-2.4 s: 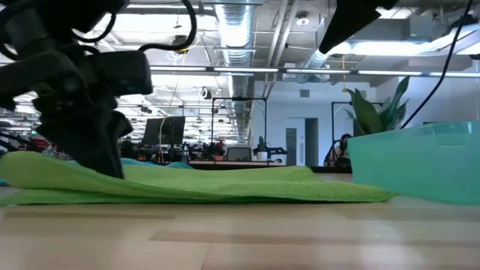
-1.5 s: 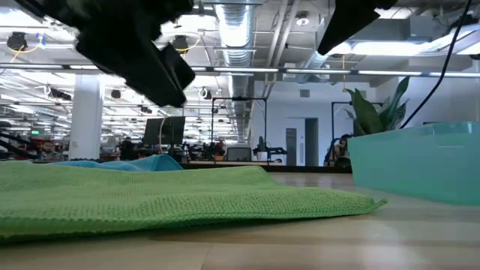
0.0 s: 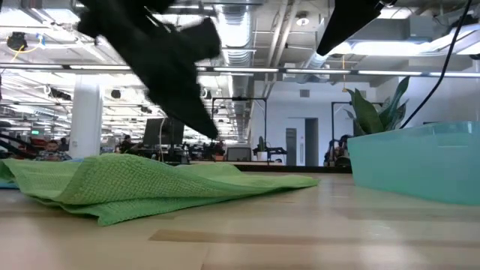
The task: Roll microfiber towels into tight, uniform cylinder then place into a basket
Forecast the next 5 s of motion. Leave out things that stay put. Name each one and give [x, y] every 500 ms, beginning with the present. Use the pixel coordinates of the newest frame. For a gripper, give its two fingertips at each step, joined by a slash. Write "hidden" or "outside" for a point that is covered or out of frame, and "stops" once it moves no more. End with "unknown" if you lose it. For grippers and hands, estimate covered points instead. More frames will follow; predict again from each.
green microfiber towel: [150, 187] [150, 187] [169, 192] [179, 195] [183, 198] [193, 205] [203, 211] [234, 204] [244, 197] [220, 203] [206, 206]
left gripper: [213, 138]/[217, 134] [139, 192]/[147, 188] [198, 147]/[204, 141] [224, 144]/[229, 139] [222, 173]/[226, 170] [232, 178]/[237, 174] [243, 182]/[248, 179] [248, 183]/[253, 180] [247, 183]/[252, 181] [185, 97]/[191, 93] [66, 25]/[98, 28]

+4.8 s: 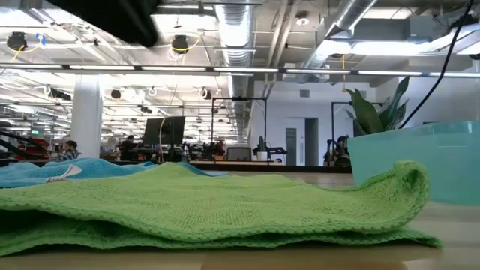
green microfiber towel: [206, 206] [206, 206] [206, 206] [206, 206] [205, 206] [203, 206] [208, 206] [222, 204] [237, 175] [244, 119] [242, 115]
left gripper: [148, 46]/[155, 40] [26, 26]/[71, 27] [0, 81]/[39, 74] [0, 149]/[36, 134] [0, 190]/[52, 170] [0, 228]/[52, 205] [24, 236]/[60, 217] [66, 224]/[83, 211] [37, 157]/[58, 146] [17, 89]/[39, 79] outside
right gripper: outside outside outside outside [450, 161]/[360, 143] [414, 227]/[346, 194] [397, 234]/[352, 207] [387, 229]/[375, 213] [450, 194]/[443, 178] [478, 131]/[478, 116] outside

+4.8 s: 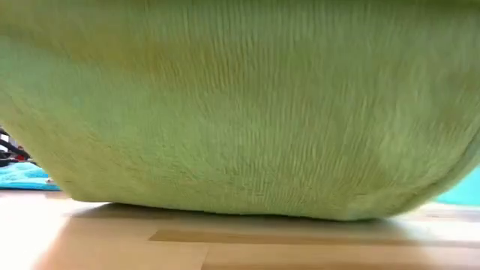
green microfiber towel: [244, 101] [240, 136] [236, 165] [235, 173] [233, 176] [236, 182] [237, 183] [238, 183] [239, 184] [250, 184] [263, 183]
left gripper: outside outside [133, 85]/[140, 80] [153, 115]/[159, 110] [162, 127]/[168, 122] [146, 123]/[153, 117] [102, 98]/[114, 95] [101, 99]/[107, 94] [113, 100]/[121, 94] outside outside
right gripper: outside outside [330, 134]/[327, 127] [324, 151]/[320, 144] [318, 158]/[315, 151] [318, 158]/[314, 151] [319, 159]/[315, 153] [322, 160]/[318, 154] [323, 161]/[319, 154] [330, 160]/[326, 154] [335, 160]/[332, 154]

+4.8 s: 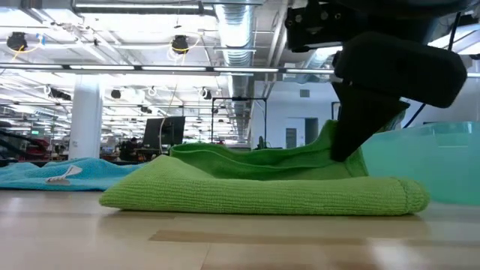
green microfiber towel: [263, 183] [263, 183] [266, 186] [266, 188] [264, 189] [259, 190] [255, 191] stops
left gripper: outside [195, 119]/[137, 121] [185, 157]/[162, 157] [185, 127]/[143, 125] [182, 115]/[130, 111] [171, 152]/[143, 148] [145, 154]/[141, 150] [83, 42]/[89, 38] outside outside outside
right gripper: [337, 160]/[334, 154] [332, 160]/[329, 154] [335, 168]/[331, 161] [340, 122]/[336, 116] [345, 105]/[340, 100] [349, 150]/[344, 145] [353, 187]/[347, 181] outside outside outside outside

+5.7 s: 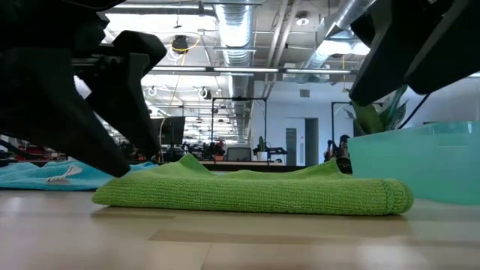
green microfiber towel: [255, 191] [252, 191] [251, 191] [235, 191] [206, 200] [206, 200] [206, 200] [219, 199] [227, 199] [220, 199] [195, 198]
left gripper: [123, 175]/[154, 156] [124, 205]/[155, 180] [126, 208]/[150, 182] [109, 214]/[131, 187] [15, 229]/[71, 198] [17, 229]/[71, 198] [20, 229]/[73, 198] [55, 223]/[87, 197] [72, 215]/[86, 194] [21, 198]/[30, 179] [0, 198]/[4, 177]
right gripper: [416, 91]/[358, 103] [420, 170]/[362, 160] [371, 188]/[344, 174] [371, 189]/[341, 175] [385, 197]/[350, 180] [383, 191]/[343, 177] [393, 229]/[356, 200] [398, 226]/[375, 201] [411, 219]/[398, 198] [458, 194]/[438, 177] [419, 182]/[414, 168]

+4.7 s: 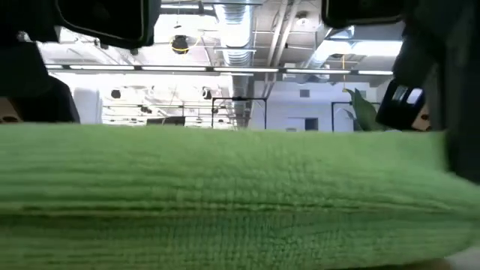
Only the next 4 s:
green microfiber towel: [217, 199] [180, 197] [203, 189] [222, 205] [215, 220] [207, 208] [203, 199] [205, 204] [209, 212]
left gripper: [0, 191]/[7, 173] [0, 202]/[2, 181] [0, 175]/[0, 155] [0, 190]/[0, 171] [0, 212]/[0, 193] outside outside outside [23, 210]/[59, 191]
right gripper: [476, 184]/[454, 169] [381, 180]/[387, 167] [425, 164]/[428, 150] [471, 206]/[457, 187] [461, 241]/[442, 219] stops

